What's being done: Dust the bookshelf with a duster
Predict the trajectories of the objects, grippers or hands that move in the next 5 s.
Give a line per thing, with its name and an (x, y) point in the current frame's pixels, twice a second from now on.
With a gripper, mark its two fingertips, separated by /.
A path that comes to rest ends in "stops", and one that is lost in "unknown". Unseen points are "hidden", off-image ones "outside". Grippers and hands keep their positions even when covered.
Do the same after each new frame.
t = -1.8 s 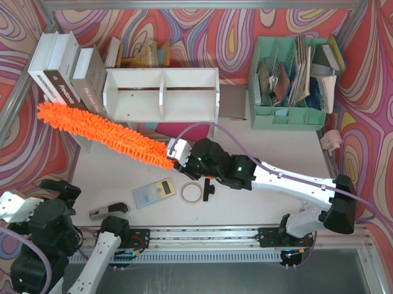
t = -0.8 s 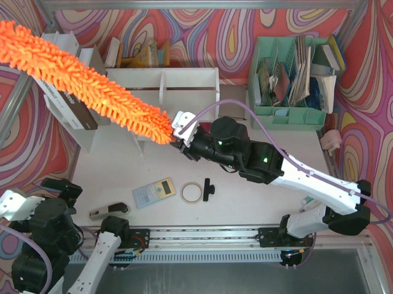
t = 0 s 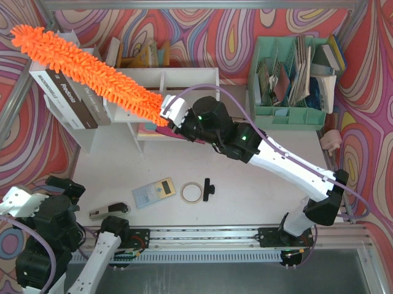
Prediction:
orange fluffy duster: (112, 86) (125, 75) (120, 76) (127, 82) (150, 93) (153, 96) (152, 89) (156, 101) (155, 95) (142, 87) (116, 88)
robot's left gripper: (49, 203)/(68, 179) (53, 202)/(72, 179) (59, 197)/(79, 176) (61, 195)/(81, 175) (64, 191)/(85, 172) (65, 191)/(86, 172) (66, 191)/(87, 172) (67, 191)/(87, 172) (70, 191)/(91, 173) stops
robot's right gripper: (173, 125)/(177, 119) (179, 118)/(182, 112) (177, 110)/(181, 104) (180, 135)/(183, 129) (201, 140)/(205, 134) (202, 140)/(206, 134) (198, 128)/(202, 122) (205, 140)/(209, 134) (201, 139)/(205, 133) (195, 128)/(199, 122) (172, 136)/(176, 129)

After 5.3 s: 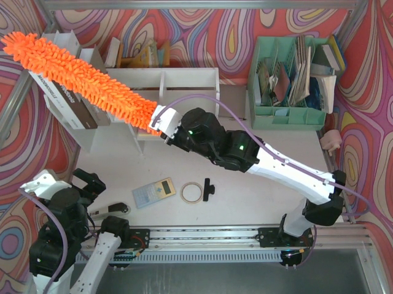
orange fluffy duster: (104, 92) (124, 77) (133, 79) (147, 93) (153, 99) (160, 92) (157, 93) (146, 98) (164, 95) (173, 94) (158, 99)
robot's right gripper: (171, 133)/(174, 127) (179, 122)/(183, 116) (181, 121)/(185, 116) (199, 139)/(203, 133) (198, 145)/(203, 139) (200, 139)/(205, 135) (189, 143)/(195, 139) (161, 151)/(167, 148) (161, 155)/(167, 153) (194, 142)/(201, 141) (171, 149)/(177, 147)

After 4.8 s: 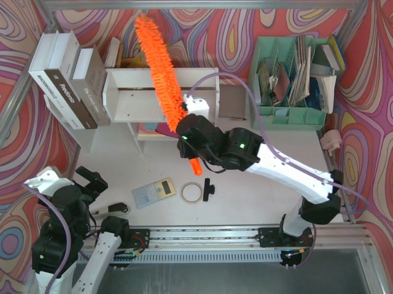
orange fluffy duster: (169, 94) (138, 107) (164, 94) (180, 100) (176, 105) (208, 95) (191, 101) (212, 94) (200, 96) (190, 101) (214, 96)
robot's right gripper: (179, 145)/(186, 143) (156, 155)/(163, 152) (172, 151)/(178, 149) (193, 148)/(199, 147) (184, 152)/(190, 151) (212, 145)/(219, 144) (194, 150)/(200, 149) (215, 145)/(222, 144) (203, 147)/(210, 146) (193, 151)/(199, 150) (217, 147)/(224, 147)

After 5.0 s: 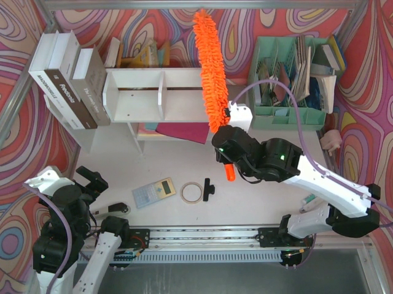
orange fluffy duster: (215, 96) (172, 108) (165, 112) (159, 117) (158, 138) (157, 156) (149, 133) (149, 144) (149, 156) (157, 167) (166, 167)
robot's right gripper: (217, 147)/(223, 147) (183, 156)/(189, 154) (154, 170)/(160, 167) (169, 166)/(175, 163) (172, 190)/(178, 187) (173, 202)/(179, 199) (165, 183)/(171, 181) (162, 194)/(168, 192) (166, 202)/(171, 199) (173, 216)/(179, 212) (189, 213)/(195, 210)

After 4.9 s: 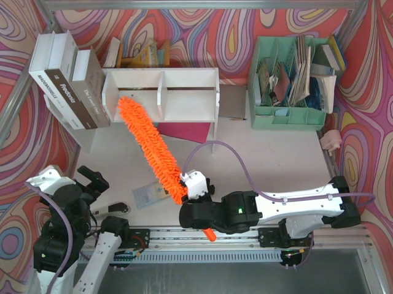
orange fluffy duster: (166, 169) (165, 158) (161, 154) (149, 159) (157, 159) (154, 161) (157, 159) (162, 159) (165, 162) (163, 157) (163, 159)
robot's right gripper: (188, 215)/(194, 211) (180, 198)/(186, 195) (170, 202)/(176, 200) (144, 209)/(150, 207) (172, 203)/(179, 202) (152, 210)/(158, 208) (168, 204)/(175, 203) (168, 206)/(175, 204) (168, 209)/(175, 208) (165, 206)/(171, 205) (166, 207)/(172, 207)

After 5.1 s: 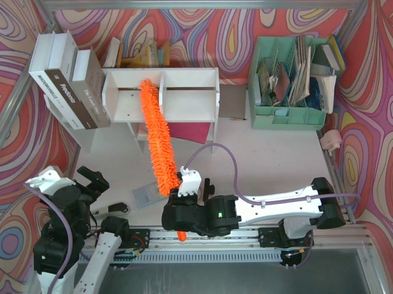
orange fluffy duster: (163, 160) (150, 155) (142, 157) (161, 142) (179, 144) (184, 155) (174, 159) (191, 159) (191, 160) (187, 162) (203, 161)
robot's right gripper: (166, 208)/(172, 207) (151, 207)/(158, 205) (154, 208)/(160, 206) (161, 204)/(167, 202) (185, 194)/(191, 193) (186, 207)/(192, 206) (169, 211)/(175, 210) (192, 208)/(198, 208) (183, 209)/(189, 208) (188, 207)/(194, 207) (193, 205)/(200, 205)

